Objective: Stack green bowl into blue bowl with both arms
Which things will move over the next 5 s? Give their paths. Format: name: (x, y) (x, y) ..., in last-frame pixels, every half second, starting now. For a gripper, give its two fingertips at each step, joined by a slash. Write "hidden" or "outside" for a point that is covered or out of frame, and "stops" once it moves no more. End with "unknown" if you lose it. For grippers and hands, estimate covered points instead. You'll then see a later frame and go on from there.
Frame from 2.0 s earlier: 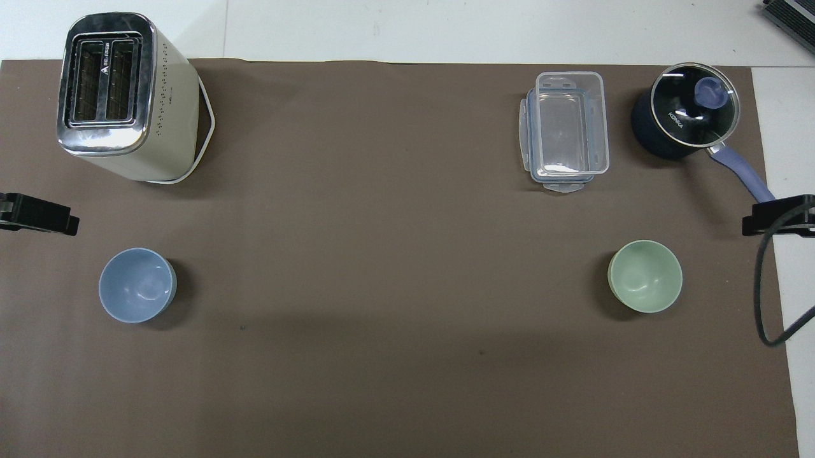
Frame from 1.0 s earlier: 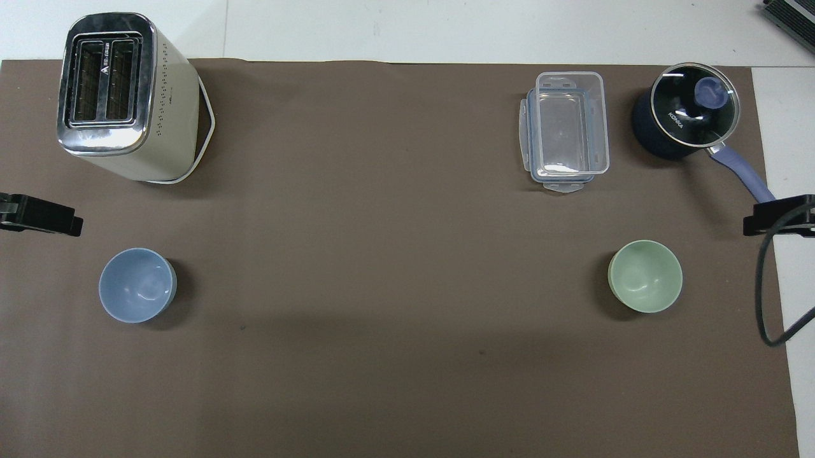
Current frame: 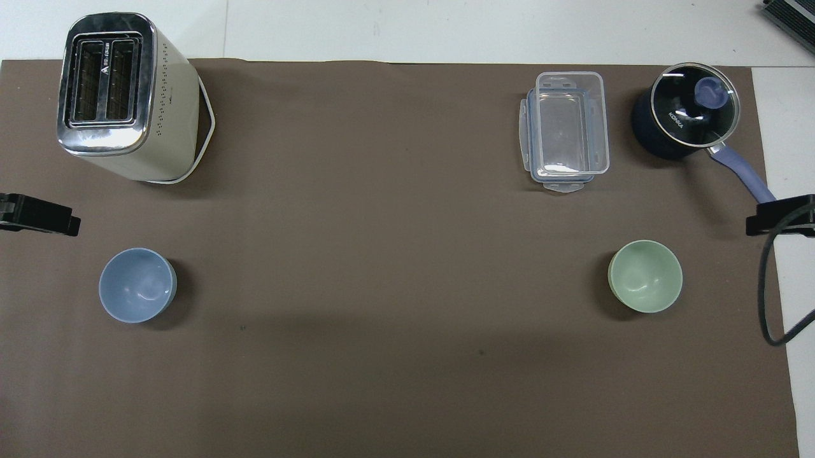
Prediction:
robot's left gripper: (69, 225)/outside (69, 225)/outside (69, 225)/outside (69, 225)/outside (70, 226)/outside (70, 226)/outside (70, 226)/outside (70, 226)/outside (70, 226)/outside (74, 226)/(1, 221) (69, 247)/(6, 245)

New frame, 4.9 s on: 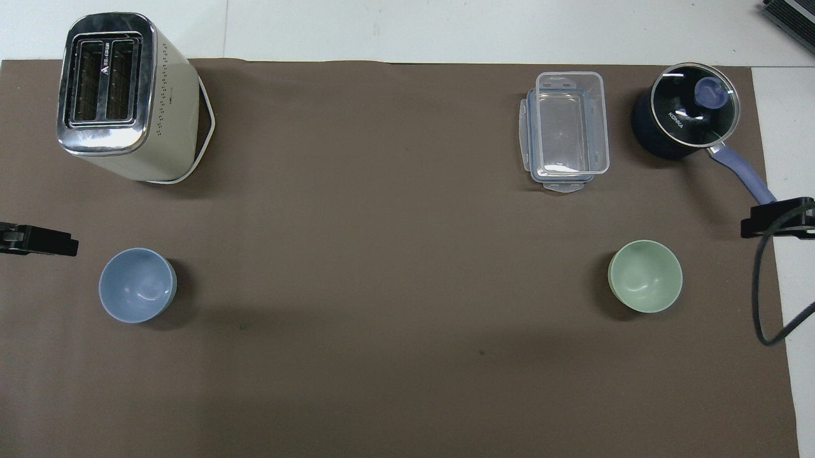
blue bowl: (136, 285) (136, 285) (136, 285) (137, 285) (141, 287) (143, 286) (237, 272) (348, 278) (369, 282) (378, 285) (378, 285)
green bowl: (644, 276) (644, 276) (644, 276) (644, 276) (644, 276) (644, 276) (640, 276) (657, 264) (702, 271) (719, 274) (605, 250)
robot's left gripper: (69, 247)/(5, 244) (79, 259)/(26, 255) (104, 269)/(60, 266) (123, 280)/(92, 280) (117, 285)/(115, 285) (116, 282)/(114, 282) (203, 270)/(201, 270) (320, 277)/(318, 277) (349, 285)/(347, 285) (367, 276)/(330, 282) (282, 247)/(229, 245)
robot's right gripper: outside/(753, 225) (785, 231)/(718, 230) (721, 235)/(667, 241) (710, 245)/(662, 254) (700, 258)/(655, 267) (684, 263)/(661, 269) (673, 266)/(671, 266) (692, 253)/(690, 253) (743, 264)/(740, 264) (762, 263)/(759, 264) (647, 244)/(644, 244)

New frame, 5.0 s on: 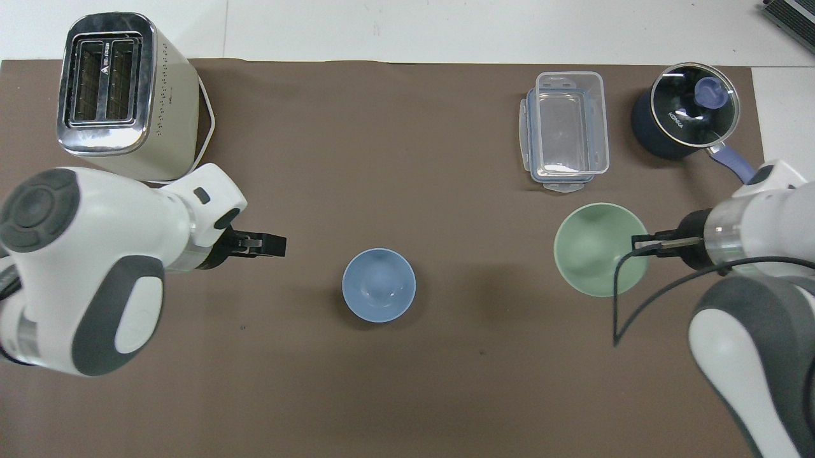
green bowl: (602, 249) (473, 253) (398, 268) (379, 279) (379, 276) (378, 283) stops
robot's left gripper: (279, 246)/(227, 245) (171, 213)/(107, 206) (105, 196)/(35, 189) (107, 205)/(36, 198) (104, 211)/(34, 205) stops
robot's right gripper: (644, 244)/(640, 244) (511, 253)/(508, 253) (432, 271)/(429, 270) (417, 281)/(415, 281) (419, 279)/(417, 278) (418, 284)/(415, 284) (424, 291)/(410, 290) (462, 253)/(412, 247) (572, 204)/(513, 198) (697, 203)/(629, 193) (784, 215)/(709, 202)

